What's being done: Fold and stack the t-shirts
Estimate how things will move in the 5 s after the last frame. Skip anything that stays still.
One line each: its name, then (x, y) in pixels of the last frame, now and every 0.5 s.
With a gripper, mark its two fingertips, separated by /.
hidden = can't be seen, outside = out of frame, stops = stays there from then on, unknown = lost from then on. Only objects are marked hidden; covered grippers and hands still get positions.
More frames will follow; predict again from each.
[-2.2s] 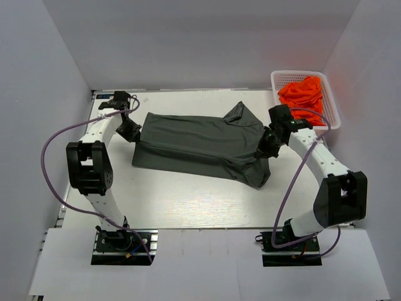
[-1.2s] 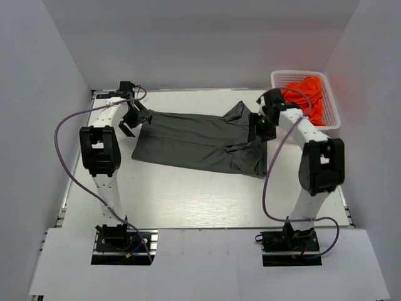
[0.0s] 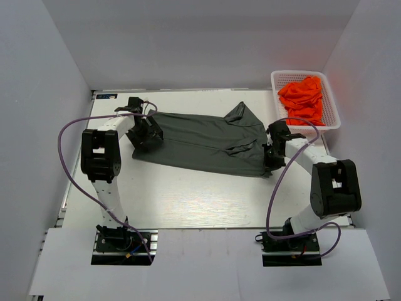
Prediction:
dark grey t-shirt: (204, 142) (204, 143) (204, 144) (204, 144) (204, 144) (204, 144) (204, 144) (204, 145) (206, 160) (207, 170) (207, 170)
robot's left gripper: (146, 150)/(161, 139) (145, 151)/(161, 140) (143, 151)/(159, 140) (144, 157)/(161, 146) (144, 158)/(161, 147) (144, 158)/(160, 147) (143, 158)/(160, 148) (140, 160)/(156, 150) (137, 182)/(154, 170) (128, 168)/(145, 155) (132, 145)/(147, 135)
robot's right gripper: (268, 170)/(268, 170) (271, 177)/(280, 178) (253, 150)/(268, 151) (230, 155)/(244, 157) (224, 144)/(238, 148) (223, 116)/(238, 120) (238, 152)/(255, 156) (247, 168)/(264, 175) (254, 178)/(270, 187) (253, 173)/(271, 180) (251, 128)/(269, 133)

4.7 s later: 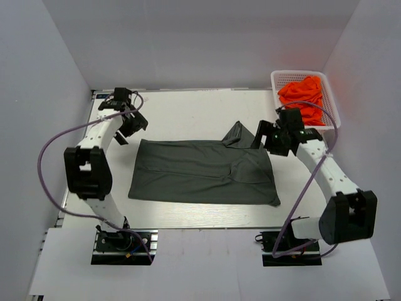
dark grey t-shirt: (207, 170) (207, 170) (207, 170) (207, 170) (207, 170) (206, 172) (202, 178) (202, 180) stops
robot's left gripper: (127, 143)/(143, 130) (136, 143)/(144, 138) (144, 142)/(144, 142) (143, 144)/(143, 144) (143, 142)/(143, 142) (140, 143)/(140, 143) (134, 148)/(134, 148) (131, 157)/(133, 155) (117, 159)/(135, 146) (150, 155)/(165, 142) (135, 176)/(151, 164)
robot's right gripper: (252, 146)/(270, 151) (249, 120)/(267, 124) (245, 121)/(263, 124) (235, 124)/(247, 125) (241, 125)/(241, 125) (254, 140)/(254, 140) (254, 169)/(254, 169) (250, 184)/(255, 185) (241, 177)/(259, 179) (226, 182)/(241, 185) (228, 186)/(243, 193)

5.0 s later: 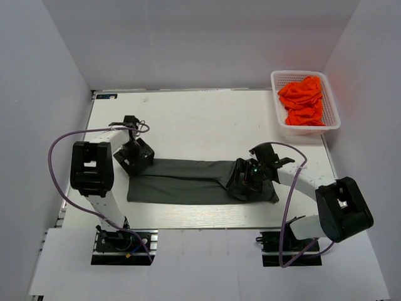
dark grey t-shirt: (202, 182) (204, 178) (204, 177) (201, 175) (193, 170) (193, 169) (193, 169) (199, 162) (212, 145) stops
robot's left gripper: (135, 176)/(151, 164) (130, 168)/(146, 156) (144, 154)/(164, 146) (153, 191)/(174, 188) (188, 207)/(208, 210) (178, 180)/(200, 184) (150, 178)/(175, 177) (156, 176)/(180, 175) (169, 176)/(191, 176) (178, 196)/(198, 198) (191, 198)/(202, 199)
robot's right gripper: (228, 186)/(243, 193) (232, 177)/(249, 182) (248, 177)/(267, 182) (245, 171)/(263, 176) (209, 126)/(224, 128) (203, 117)/(220, 116) (200, 162)/(217, 162) (205, 141)/(221, 143) (213, 126)/(229, 127) (229, 169)/(245, 172) (229, 188)/(241, 192)

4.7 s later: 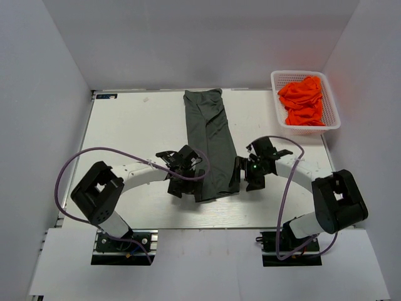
dark grey t-shirt: (212, 145) (212, 146) (212, 146) (215, 152) (215, 143) (215, 136) stops
robot's left gripper: (182, 197)/(201, 199) (196, 199)/(202, 200) (200, 203)/(200, 203) (200, 207)/(200, 207) (201, 174)/(201, 174) (202, 140)/(202, 140) (198, 136)/(198, 136) (189, 125)/(206, 119) (184, 141)/(202, 136) (188, 168)/(204, 166) (196, 167)/(198, 166)
robot's right gripper: (230, 185)/(246, 189) (232, 190)/(238, 192) (235, 194)/(235, 194) (238, 207)/(238, 207) (233, 160)/(233, 160) (229, 137)/(229, 137) (228, 133)/(228, 133) (222, 118)/(234, 123) (228, 135)/(243, 140) (233, 159)/(247, 164) (236, 161)/(238, 162)

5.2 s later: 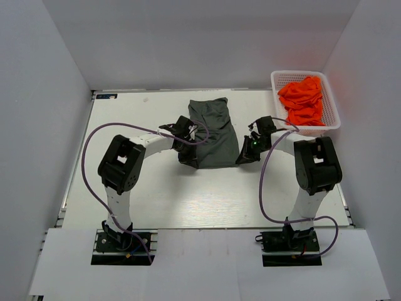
dark grey t-shirt: (214, 134) (216, 156) (216, 152) (215, 147) (214, 141) (213, 137) (213, 137) (210, 146) (206, 167) (205, 176) (205, 175)
robot's left gripper: (198, 167)/(198, 167) (194, 187)/(194, 187) (198, 163)/(198, 163) (191, 140)/(191, 140) (191, 129)/(191, 129) (184, 111)/(200, 104) (195, 116)/(210, 110) (198, 143)/(212, 137) (181, 172)/(198, 168) (173, 160)/(188, 157) (180, 160)/(180, 160)
robot's right gripper: (237, 163)/(237, 163) (243, 182)/(243, 182) (242, 163)/(242, 163) (238, 141)/(238, 141) (235, 129)/(235, 129) (225, 101)/(235, 107) (223, 115)/(235, 119) (216, 146)/(225, 150) (215, 182)/(227, 183) (216, 155)/(232, 155) (222, 154)/(222, 154)

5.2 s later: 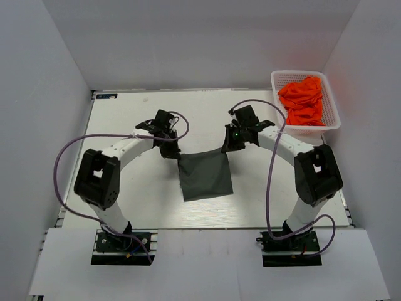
dark grey t-shirt: (205, 175) (204, 172) (202, 167) (201, 166) (201, 166) (202, 165) (202, 165) (200, 162) (186, 146) (157, 120) (138, 114)
robot's left gripper: (180, 158)/(180, 158) (178, 150)/(178, 150) (170, 148)/(179, 145) (173, 143)/(191, 137) (180, 155)/(196, 148) (181, 139)/(198, 134) (170, 162)/(188, 155) (181, 168)/(185, 166) (169, 140)/(169, 140) (138, 111)/(138, 111) (112, 101)/(112, 101)
robot's right gripper: (223, 150)/(223, 150) (223, 146)/(223, 146) (214, 140)/(228, 141) (212, 139)/(226, 137) (202, 165)/(211, 163) (203, 158)/(213, 155) (234, 138)/(252, 138) (243, 143)/(263, 145) (246, 143)/(266, 145) (251, 140)/(272, 143) (256, 131)/(278, 134)

